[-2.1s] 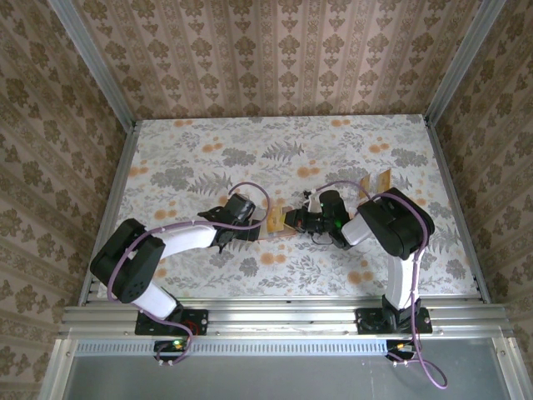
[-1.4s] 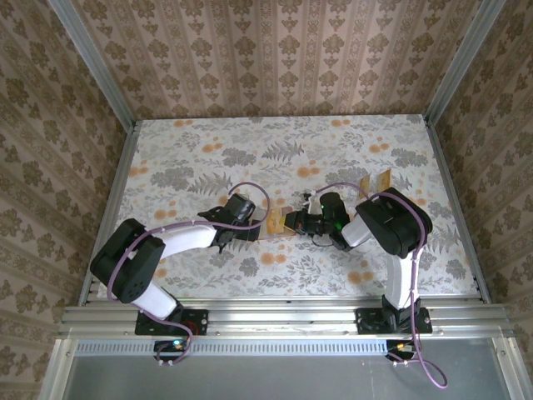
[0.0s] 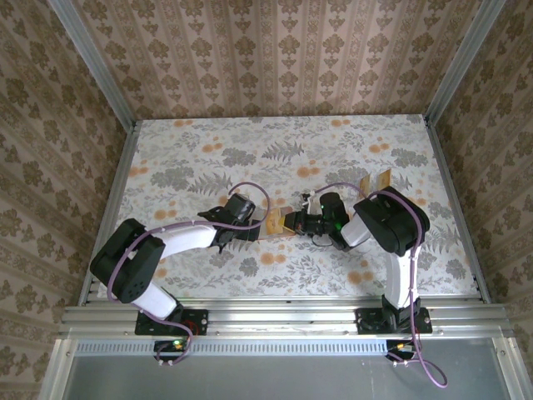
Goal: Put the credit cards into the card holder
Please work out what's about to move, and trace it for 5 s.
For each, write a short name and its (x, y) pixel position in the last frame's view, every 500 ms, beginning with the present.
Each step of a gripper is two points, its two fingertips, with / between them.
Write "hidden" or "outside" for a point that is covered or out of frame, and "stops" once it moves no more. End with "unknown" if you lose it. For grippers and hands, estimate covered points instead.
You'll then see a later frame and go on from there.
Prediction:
robot's left gripper: (225, 221)/(252, 227) (225, 221)/(252, 227) (225, 221)/(252, 227) (225, 221)/(252, 227) (224, 221)/(252, 227) (224, 221)/(252, 227) (225, 221)/(252, 227) (225, 221)/(252, 227) (224, 221)/(252, 227) (217, 223)/(245, 226) (211, 226)/(239, 228)
robot's right gripper: (280, 222)/(280, 222) (281, 222)/(281, 222) (281, 222)/(281, 222) (280, 222)/(280, 222) (277, 223)/(277, 223) (278, 223)/(278, 223) (280, 224)/(280, 224) (278, 223)/(278, 223) (273, 222)/(275, 224) (271, 217)/(282, 221) (276, 212)/(286, 214)

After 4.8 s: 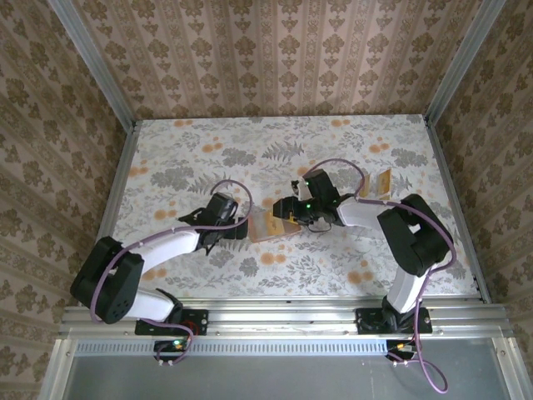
gold credit card: (278, 223) (281, 221) (281, 221) (281, 221) (280, 221) (279, 221) (277, 222) (272, 224) (269, 224) (265, 225) (263, 226)
robot's right gripper: (273, 213)/(284, 217) (285, 214)/(288, 214) (287, 218)/(289, 218) (282, 219)/(283, 219) (285, 217)/(286, 217) (285, 217)/(285, 217) (281, 222)/(281, 222) (277, 221)/(277, 221) (277, 218)/(277, 218) (276, 219)/(276, 219) (271, 221)/(271, 221)

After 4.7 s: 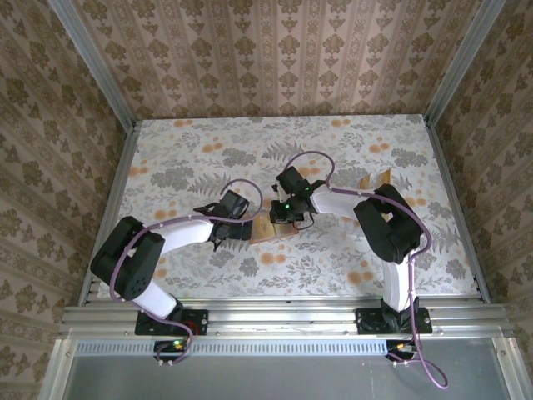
robot's right gripper: (273, 220)/(273, 220) (269, 222)/(269, 222) (268, 221)/(268, 221) (265, 204)/(277, 204) (278, 214)/(279, 214) (274, 218)/(274, 218) (270, 218)/(270, 218) (269, 218)/(269, 218) (273, 215)/(273, 215) (272, 219)/(272, 219) (268, 220)/(268, 220)

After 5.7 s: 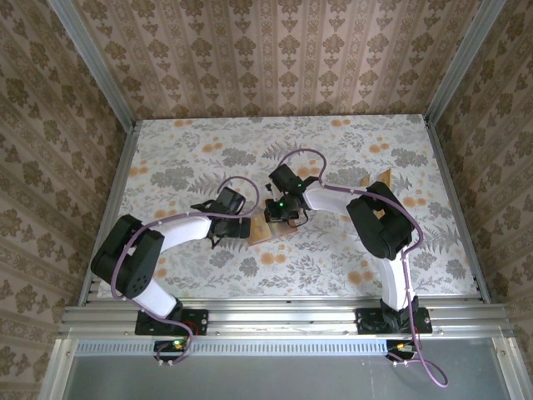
robot's left gripper: (215, 225)/(243, 228) (215, 225)/(243, 228) (215, 225)/(243, 227) (213, 221)/(241, 222) (227, 223)/(253, 221) (232, 228)/(257, 224) (233, 227)/(258, 223) (234, 227)/(259, 222) (235, 226)/(260, 221) (240, 223)/(263, 216) (267, 212)/(286, 208)
robot's right gripper: (268, 220)/(268, 220) (267, 218)/(267, 218) (268, 219)/(268, 219) (267, 202)/(275, 202) (295, 207)/(311, 207) (300, 215)/(300, 215) (294, 212)/(294, 212) (293, 220)/(293, 220) (291, 220)/(291, 220) stops

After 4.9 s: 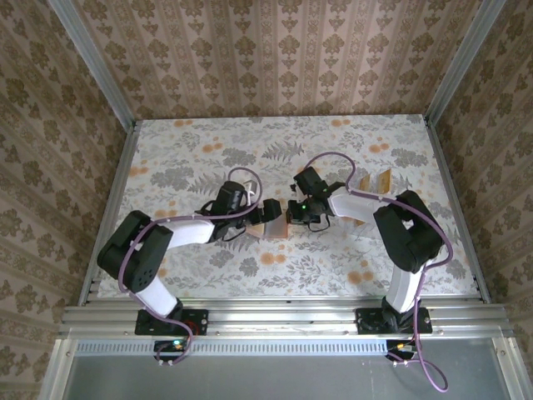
pink card holder: (268, 224) (277, 221) (285, 224) stops
robot's left gripper: (260, 214)/(280, 209) (270, 210)/(290, 206) (280, 210)/(299, 207) (287, 220)/(305, 219) (292, 228)/(309, 226) (291, 227)/(308, 224) (259, 205)/(284, 208) (246, 219)/(271, 229) (251, 219)/(275, 230) stops
robot's right gripper: (289, 220)/(289, 220) (289, 219)/(295, 219) (299, 205)/(311, 208) (301, 208)/(309, 210) (303, 206)/(306, 207) (293, 220)/(294, 220) (293, 220)/(293, 220) (293, 220)/(293, 220) (294, 220)/(294, 220) (293, 210)/(299, 211) (301, 218)/(310, 220)

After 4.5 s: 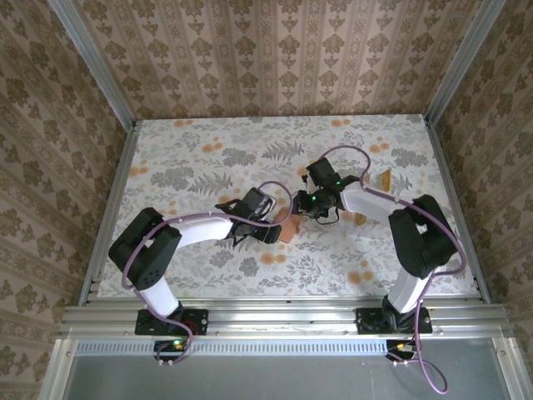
robot's right gripper: (293, 211)/(299, 213) (301, 217)/(310, 219) (301, 226)/(306, 227) (303, 228)/(303, 228) (294, 224)/(294, 224) (289, 222)/(289, 222) (287, 223)/(287, 223) (287, 224)/(287, 224) (286, 223)/(286, 223) (291, 217)/(291, 217) (291, 221)/(291, 221)

